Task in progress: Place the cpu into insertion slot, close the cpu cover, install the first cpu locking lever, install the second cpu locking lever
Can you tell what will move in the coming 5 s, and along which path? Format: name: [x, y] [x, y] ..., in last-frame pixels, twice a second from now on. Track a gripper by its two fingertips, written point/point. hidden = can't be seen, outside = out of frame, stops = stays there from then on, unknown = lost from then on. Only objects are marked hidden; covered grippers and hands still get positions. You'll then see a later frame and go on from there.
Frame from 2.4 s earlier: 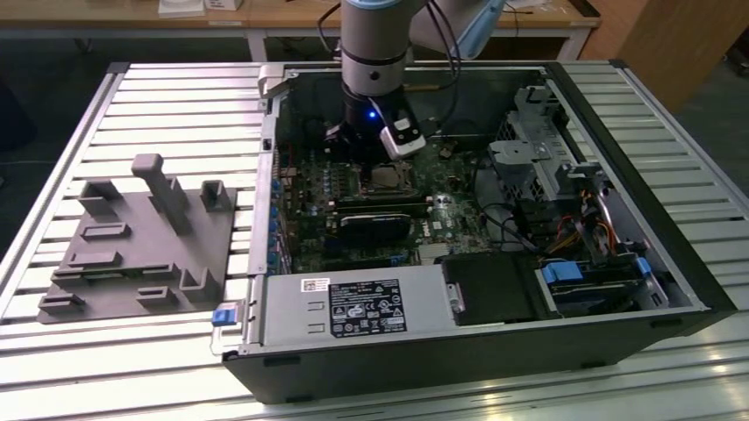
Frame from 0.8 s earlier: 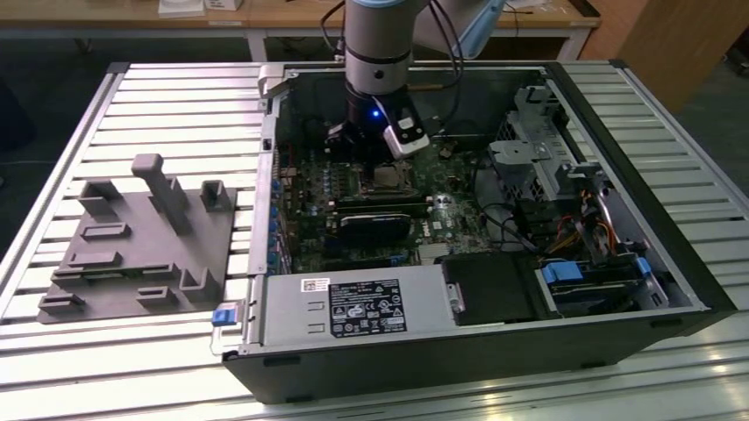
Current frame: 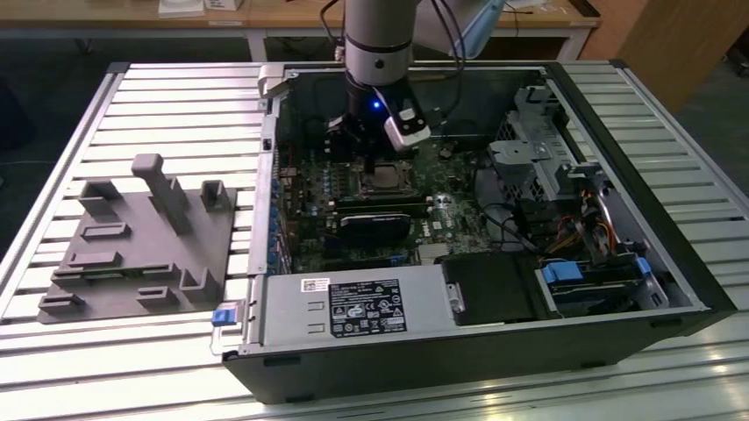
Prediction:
gripper: [371, 176]/[370, 176] [371, 172]/[371, 172] [371, 170]/[371, 170] [373, 170]/[373, 170] [383, 169]/[382, 169] [387, 169]/[386, 169] stops

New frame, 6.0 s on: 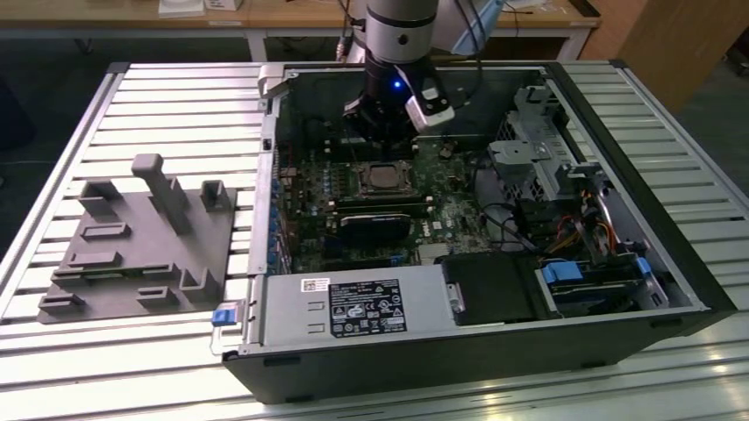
gripper: [387, 164]/[386, 164] [381, 164]/[381, 164] [373, 164]/[372, 164] [364, 165]/[363, 165] [355, 165]/[355, 165] [347, 166]/[346, 166] [343, 163]/[342, 163] [340, 155]/[340, 155] [338, 148]/[338, 148] [339, 147]/[338, 147] [345, 147]/[345, 147]

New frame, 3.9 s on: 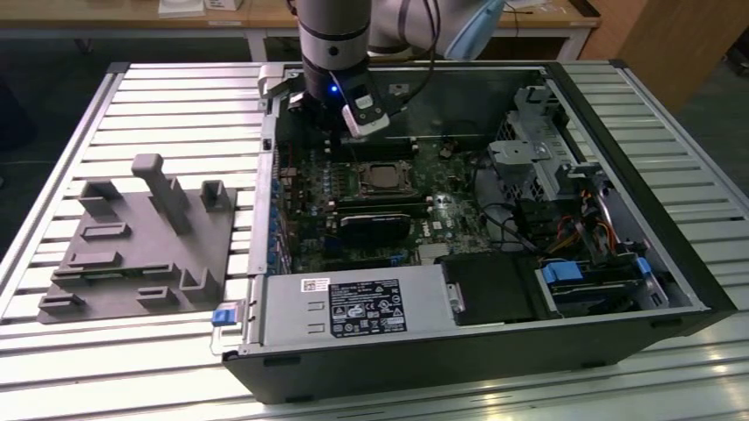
second metal CPU locking lever: [350, 150] [352, 149] [353, 149] [360, 148] [374, 153] stops
gripper: [339, 149]/[338, 149] [338, 147]/[338, 147] [344, 147]/[343, 147] [353, 146]/[352, 146] [362, 146]/[362, 146] [370, 147]/[370, 147] [373, 148]/[372, 148] [377, 148]/[377, 148] [382, 148]/[382, 148] stops

